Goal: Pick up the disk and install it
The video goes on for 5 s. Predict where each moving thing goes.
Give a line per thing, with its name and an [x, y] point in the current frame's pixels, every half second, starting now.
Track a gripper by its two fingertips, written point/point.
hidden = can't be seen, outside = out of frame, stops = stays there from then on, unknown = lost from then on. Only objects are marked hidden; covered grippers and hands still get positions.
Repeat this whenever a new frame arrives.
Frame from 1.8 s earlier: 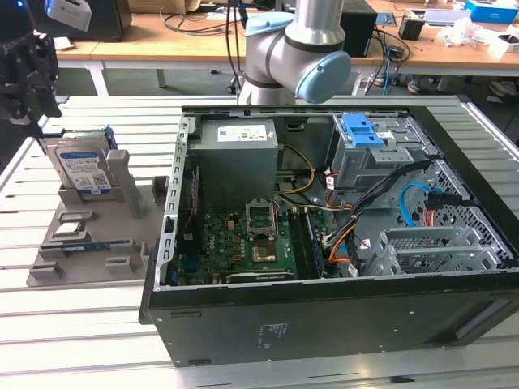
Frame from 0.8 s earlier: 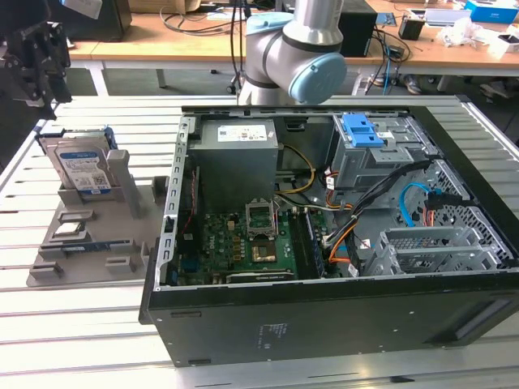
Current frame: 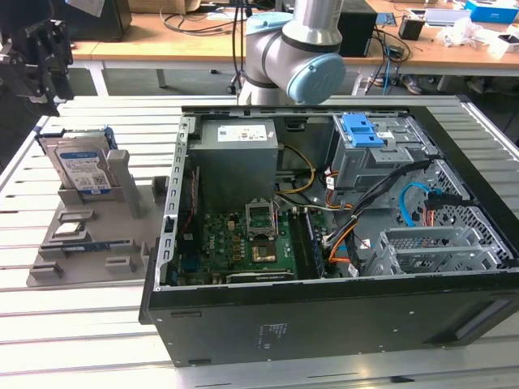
gripper: [68, 100]/[54, 116] [68, 100]/[54, 116] [68, 98]/[55, 115] [63, 101]/[52, 117] [62, 108]/[51, 125] [65, 118]/[55, 135] [68, 124]/[58, 142] [70, 129]/[60, 147] [70, 133]/[61, 150] [72, 136]/[64, 153] [75, 141]/[67, 159]

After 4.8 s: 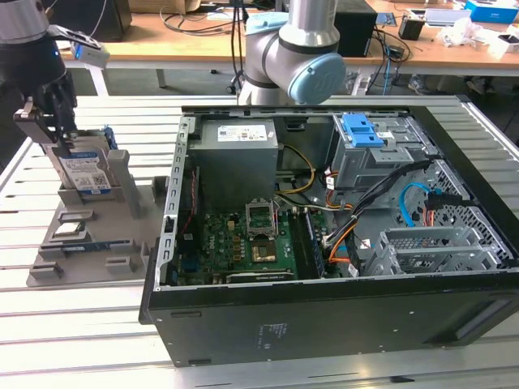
hard disk in blue caddy: [84, 165] [85, 165] [85, 165] [85, 165] [85, 165] [84, 160] [82, 155] [81, 150] [79, 145] [77, 141] [75, 136]
gripper: [74, 139]/[66, 157] [76, 143]/[68, 161] [77, 145]/[69, 163] [77, 146]/[69, 163] [76, 149]/[70, 161] [76, 150]/[71, 160] [72, 141]/[67, 152] [69, 134]/[64, 144] [68, 130]/[62, 140] [66, 126]/[61, 136] [64, 119]/[58, 130]

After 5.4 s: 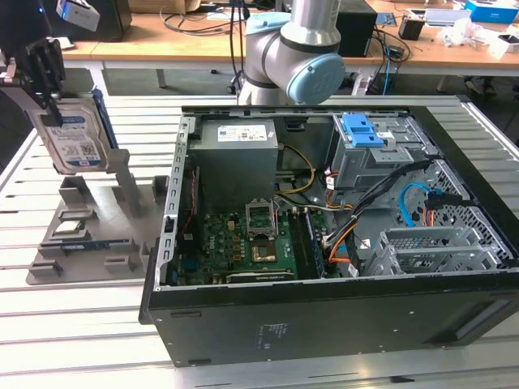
hard disk in blue caddy: [74, 133] [72, 127] [70, 121] [68, 116] [66, 110] [63, 102] [60, 93] [56, 84] [53, 76] [50, 69] [47, 61]
gripper: [62, 115]/[56, 126] [60, 111]/[54, 121] [57, 104]/[51, 114] [54, 97]/[48, 107] [52, 91]/[45, 101] [48, 84]/[41, 93] [43, 73]/[36, 82] [40, 64]/[32, 73] [36, 55]/[28, 64] [32, 48]/[24, 57] [29, 39]/[20, 48]

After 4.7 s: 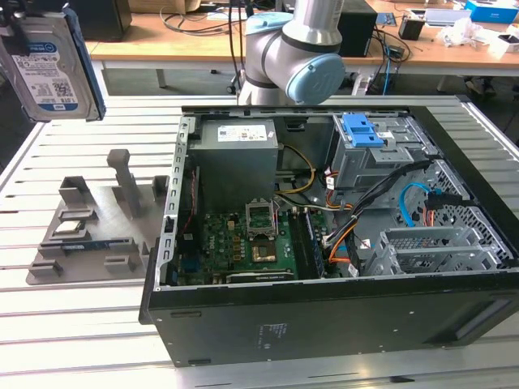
hard disk in blue caddy: [49, 66] [46, 58] [43, 49] [40, 40] [36, 32] [34, 25] [34, 24] [39, 24] [46, 24] [65, 24] [88, 24]
gripper: [31, 44]/[23, 53] [27, 36]/[18, 44] [23, 27]/[14, 35] [17, 13]/[8, 21] [14, 6]/[4, 14] outside outside outside/[1, 2] outside/[15, 2] outside/[35, 2] outside/[61, 2]

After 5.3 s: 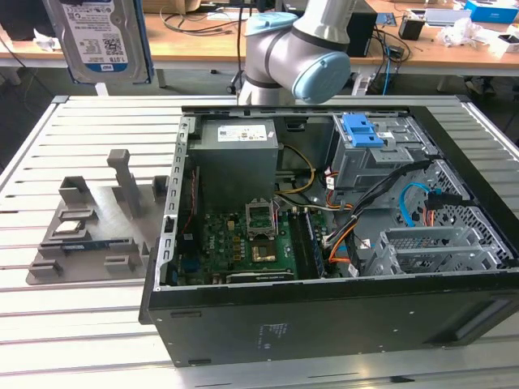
hard disk in blue caddy: [97, 24] [119, 24] [137, 24] [157, 24] [174, 25] [191, 25] [209, 25] [231, 25] [257, 26] [282, 26] [305, 26]
gripper: outside/[76, 3] outside/[102, 3] outside/[121, 3] outside/[144, 4] outside/[160, 4] outside/[179, 4] outside/[201, 5] outside/[225, 5] outside/[252, 6] outside/[277, 7] [294, 0]/[298, 7]

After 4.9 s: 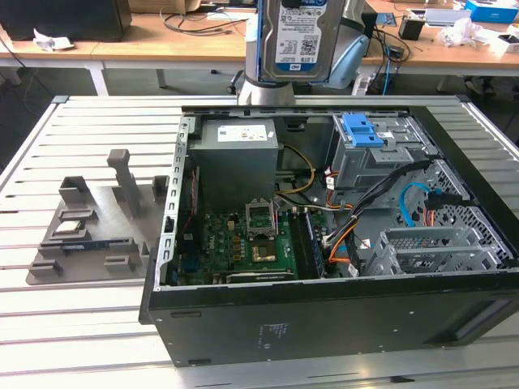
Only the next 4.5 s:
hard disk in blue caddy: [301, 26] [320, 26] [338, 27] [353, 27] [368, 27] [383, 28] [395, 28] [413, 28] [420, 28] [424, 28]
gripper: [289, 0]/[292, 7] [310, 1]/[314, 8] [331, 1]/[336, 8] [348, 2]/[354, 9] [362, 2]/[368, 9] [377, 3]/[384, 10] [392, 3]/[399, 10] [409, 4]/[418, 10] [418, 4]/[427, 11] [419, 4]/[428, 11]

